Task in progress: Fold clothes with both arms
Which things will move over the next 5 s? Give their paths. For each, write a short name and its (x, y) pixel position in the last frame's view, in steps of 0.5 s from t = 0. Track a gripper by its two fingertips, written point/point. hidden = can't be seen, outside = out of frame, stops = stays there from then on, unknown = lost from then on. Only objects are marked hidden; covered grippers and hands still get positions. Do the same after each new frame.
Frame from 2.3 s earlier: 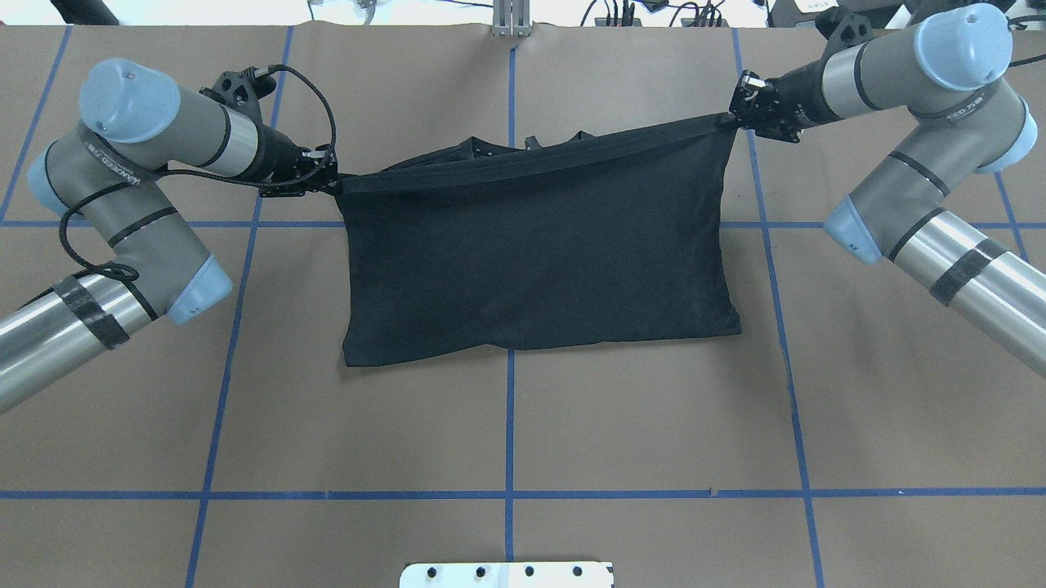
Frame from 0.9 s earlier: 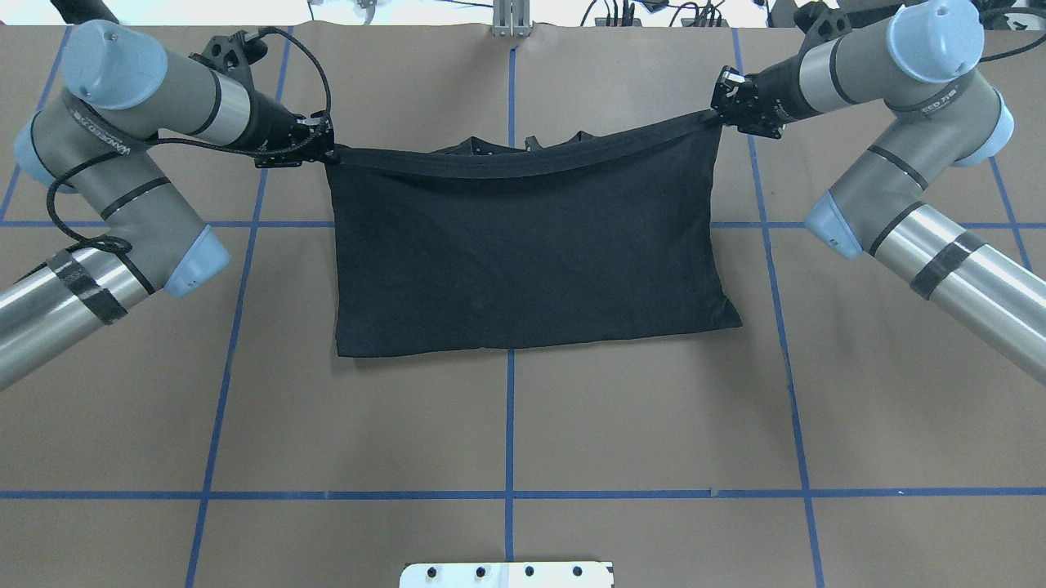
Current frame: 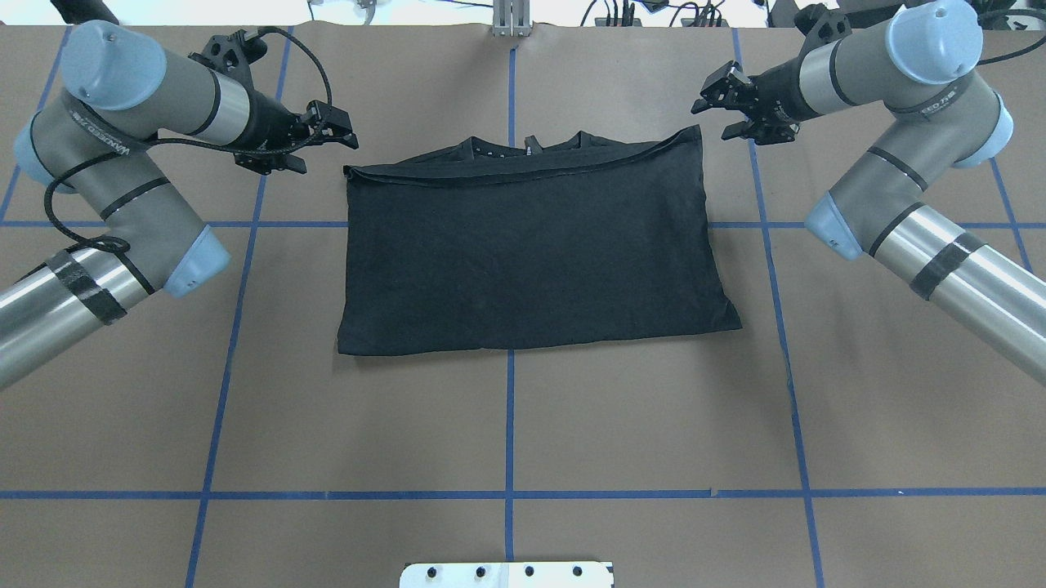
black T-shirt: (533, 247) (533, 247) (533, 247) (533, 247) (533, 247) (533, 247) (532, 247) (528, 249) (523, 263) (517, 307) (512, 351)
robot's right gripper: (696, 110)/(722, 133) (689, 141)/(729, 173) (692, 207)/(733, 236) (700, 260)/(743, 287) (697, 283)/(740, 308) (694, 293)/(738, 317) (693, 299)/(732, 320) (702, 307)/(709, 311) (676, 351)/(678, 351) (628, 457)/(630, 457) (579, 532)/(581, 533)

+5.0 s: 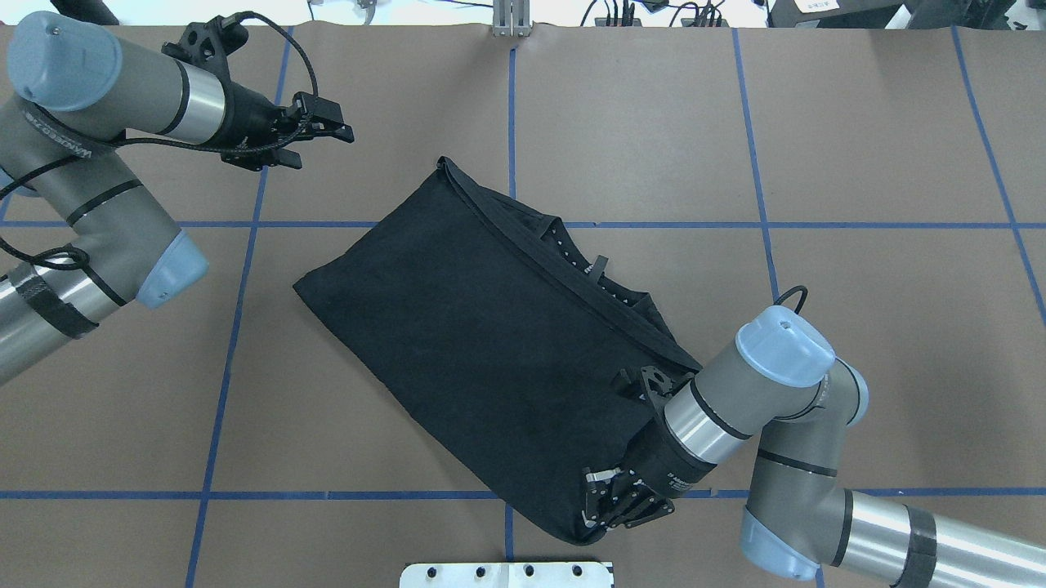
black T-shirt: (512, 351) (517, 363) (517, 363) (517, 363) (517, 363) (517, 363) (517, 363) (518, 358) (516, 341) (514, 321) (510, 306)
robot's left gripper: (303, 161)/(351, 137) (305, 166)/(353, 143) (286, 202)/(334, 181) (277, 263)/(325, 243) (283, 288)/(331, 270) (301, 299)/(333, 287) (322, 293)/(323, 293) (321, 261)/(322, 260) (344, 210)/(345, 210) (385, 158)/(386, 158) (402, 122)/(403, 122)
robot's right gripper: (579, 532)/(581, 533) (547, 515)/(582, 529) (575, 359)/(626, 393) (602, 291)/(649, 329) (610, 278)/(657, 318) (615, 271)/(662, 311) (619, 268)/(666, 309) (631, 268)/(676, 309) (635, 263)/(679, 305) (643, 259)/(687, 301) (647, 257)/(690, 299)

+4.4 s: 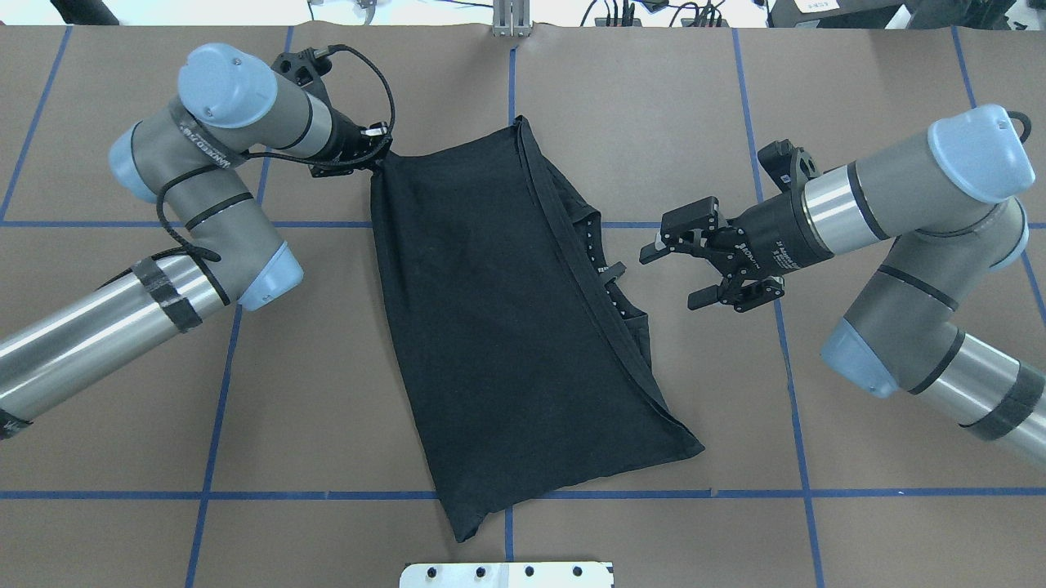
black T-shirt: (515, 323) (511, 308) (506, 293) stops
robot's left gripper: (380, 166)/(380, 166) (401, 125)/(402, 125) (407, 112)/(408, 112) (385, 112)/(412, 100) (340, 109)/(388, 91) (312, 117)/(361, 99) (304, 123)/(354, 105) (303, 126)/(353, 107) (304, 127)/(354, 109) stops
robot's right gripper: (642, 259)/(686, 301) (647, 258)/(690, 300) (648, 247)/(690, 289) (643, 243)/(684, 285) (616, 271)/(661, 300) (610, 304)/(660, 319) (600, 318)/(656, 319) (582, 320)/(641, 314) (583, 344)/(643, 333) (590, 382)/(650, 366) (601, 398)/(661, 380)

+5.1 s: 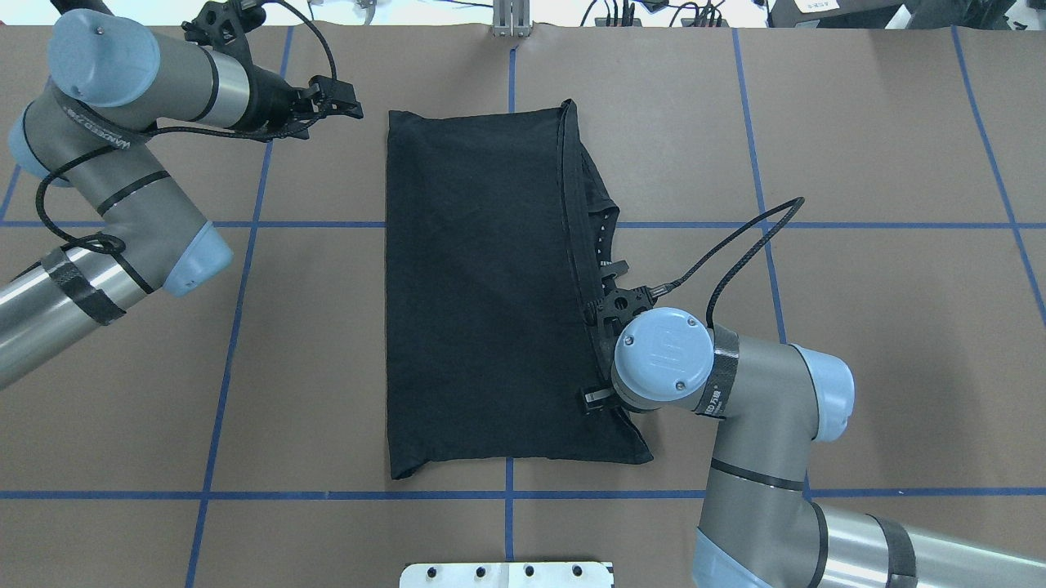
robot's left gripper: (309, 131)/(359, 113) (310, 132)/(360, 114) (313, 136)/(363, 117) (316, 139)/(365, 120) (316, 140)/(366, 121) (315, 141)/(365, 122) (314, 142)/(363, 123) (317, 144)/(366, 126) (319, 147)/(368, 128) (322, 150)/(371, 131) (326, 153)/(375, 134)
robot's right gripper: (602, 401)/(661, 382) (604, 403)/(662, 383) (611, 397)/(669, 377) (625, 392)/(683, 372) (638, 383)/(696, 363) (623, 379)/(681, 358) (609, 375)/(666, 353) (607, 371)/(664, 349) (608, 369)/(664, 347) (613, 364)/(669, 342) (628, 348)/(685, 328)

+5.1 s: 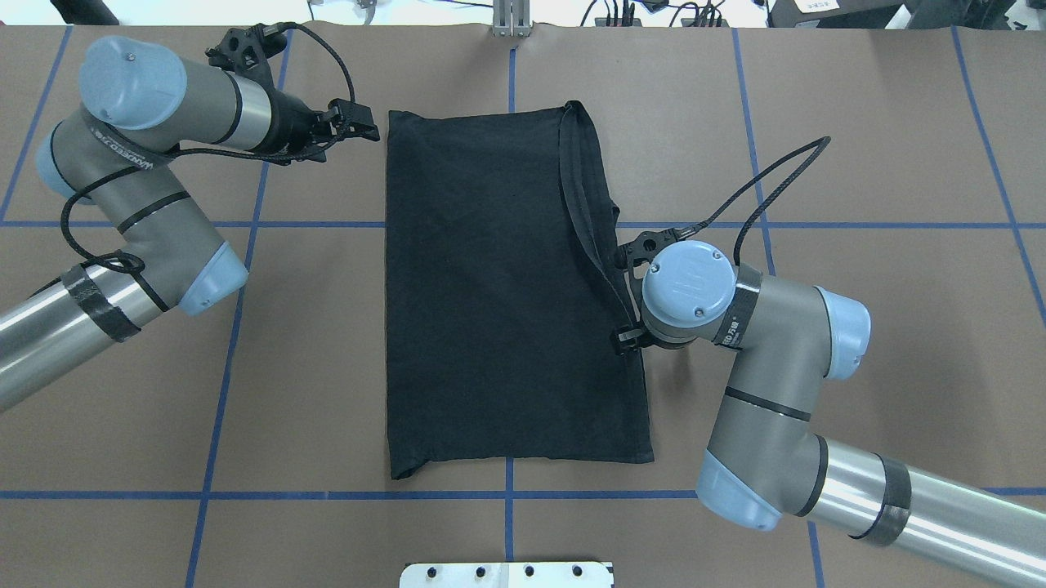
robot's right gripper: (635, 344)/(692, 325) (635, 339)/(693, 321) (599, 315)/(658, 297) (581, 285)/(638, 267) (582, 275)/(637, 258) (596, 266)/(650, 249) (620, 257)/(673, 239) (624, 240)/(678, 222) (607, 223)/(662, 205) (595, 212)/(648, 195) (591, 201)/(642, 185)

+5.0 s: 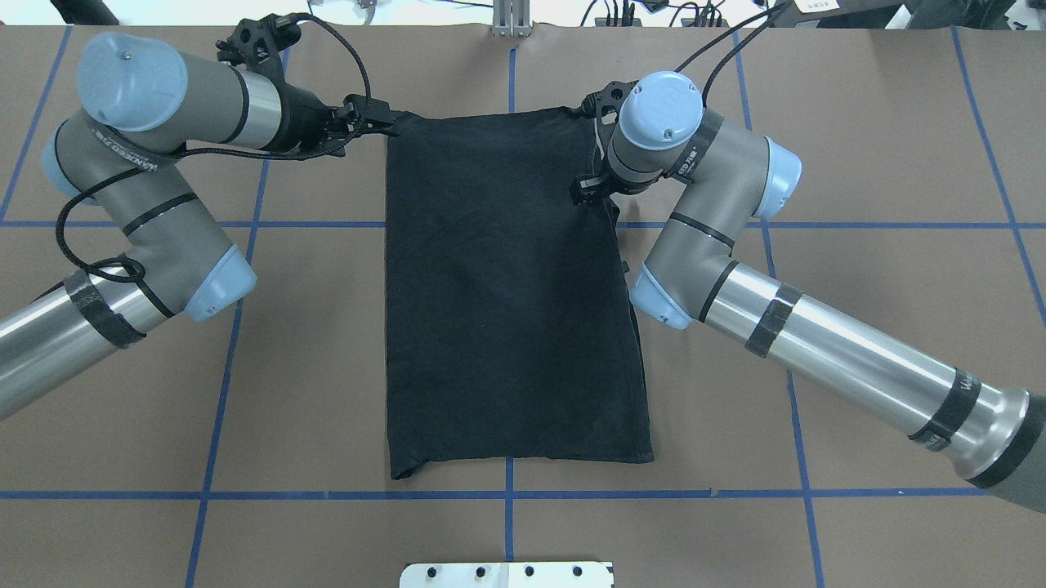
robot's left gripper: (346, 148)/(396, 130) (345, 148)/(395, 130) (344, 149)/(394, 131) (350, 153)/(399, 133) (365, 245)/(413, 219) (386, 375)/(434, 344) (388, 449)/(434, 418) (386, 463)/(431, 433) (387, 464)/(432, 434) (394, 464)/(431, 439) (403, 460)/(429, 444)
robot's right gripper: (591, 201)/(642, 185) (595, 194)/(646, 178) (607, 184)/(658, 169) (605, 169)/(658, 157) (631, 191)/(686, 183) (667, 248)/(727, 253) (671, 287)/(732, 298) stops

